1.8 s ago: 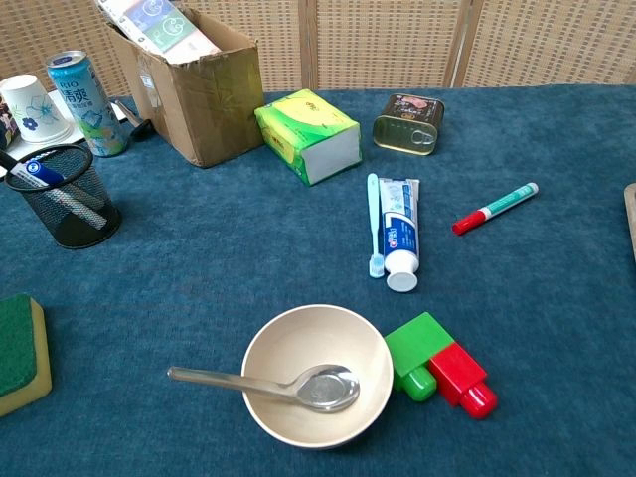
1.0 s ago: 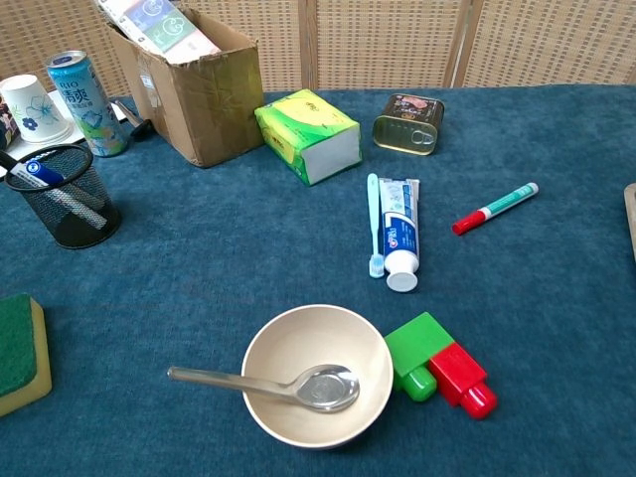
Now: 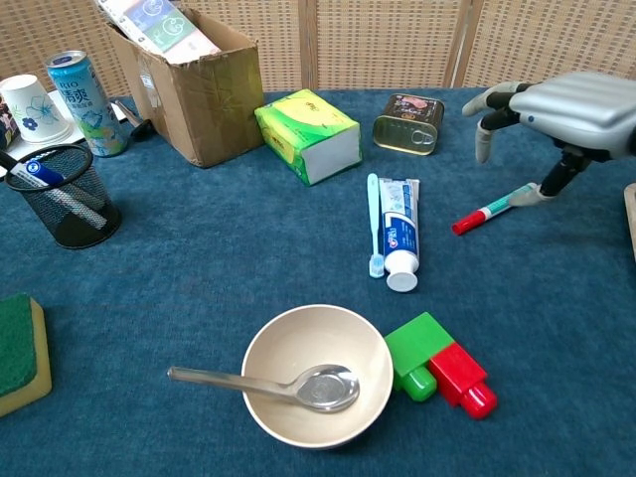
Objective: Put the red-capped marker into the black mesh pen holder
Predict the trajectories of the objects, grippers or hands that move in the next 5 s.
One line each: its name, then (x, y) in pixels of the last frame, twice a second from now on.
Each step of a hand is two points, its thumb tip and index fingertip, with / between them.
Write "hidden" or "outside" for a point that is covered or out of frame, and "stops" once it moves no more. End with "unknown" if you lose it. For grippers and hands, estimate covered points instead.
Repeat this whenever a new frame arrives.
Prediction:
red-capped green marker: (495, 208) (495, 208) (495, 208) (495, 208) (496, 210) (502, 198) (519, 159) (551, 121) (578, 102) (594, 96) (606, 89)
black mesh pen holder: (68, 197) (68, 197) (68, 197) (68, 197) (68, 197) (68, 197) (68, 197) (68, 197) (68, 197) (68, 197) (92, 188)
left robot hand: outside outside outside outside outside outside outside outside outside (55, 207)/(77, 131) (83, 198)/(102, 130)
right robot hand: (511, 201)/(482, 160) (494, 202)/(473, 172) (498, 212)/(481, 184) (500, 220)/(487, 195) (497, 224)/(491, 203) (499, 209)/(500, 191) (516, 172)/(517, 153) (545, 135)/(549, 114) (571, 116)/(576, 95) (587, 109)/(592, 87) (599, 102)/(604, 81)

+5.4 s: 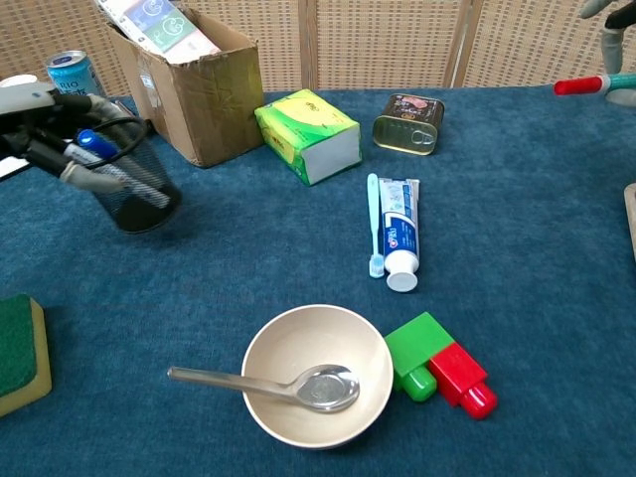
red-capped green marker: (615, 82) (631, 75) (634, 69) (634, 73) (634, 80) (633, 84) (621, 72) (612, 54) (546, 61) (430, 73) (314, 93)
black mesh pen holder: (125, 176) (248, 205) (302, 237) (307, 248) stops
left robot hand: (120, 186)/(136, 129) (242, 220)/(262, 153) (301, 257)/(322, 186) (300, 269)/(330, 174) (185, 184)/(213, 99) (73, 98)/(96, 29) outside outside outside outside outside
right robot hand: (608, 96)/(614, 75) (624, 90)/(630, 67) (634, 84)/(634, 61) (634, 87)/(634, 65) (634, 94)/(634, 72) (630, 97)/(633, 75) (609, 83)/(622, 60) (603, 61)/(619, 38) (540, 60)/(551, 37) (424, 74)/(435, 51) (307, 103)/(320, 83)

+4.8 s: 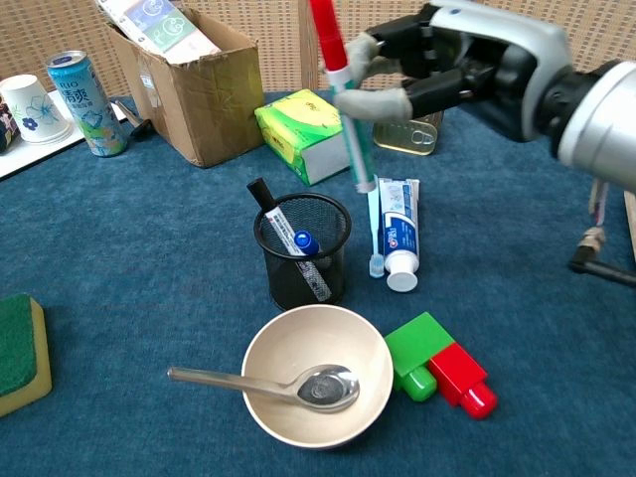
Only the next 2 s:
red-capped green marker: (343, 89) (270, 99) (276, 146) (291, 208) (290, 219)
right robot hand: (337, 101)/(348, 80) (262, 105)/(277, 89) (267, 151)/(282, 135) (307, 144)/(290, 115) (363, 107)/(334, 78)

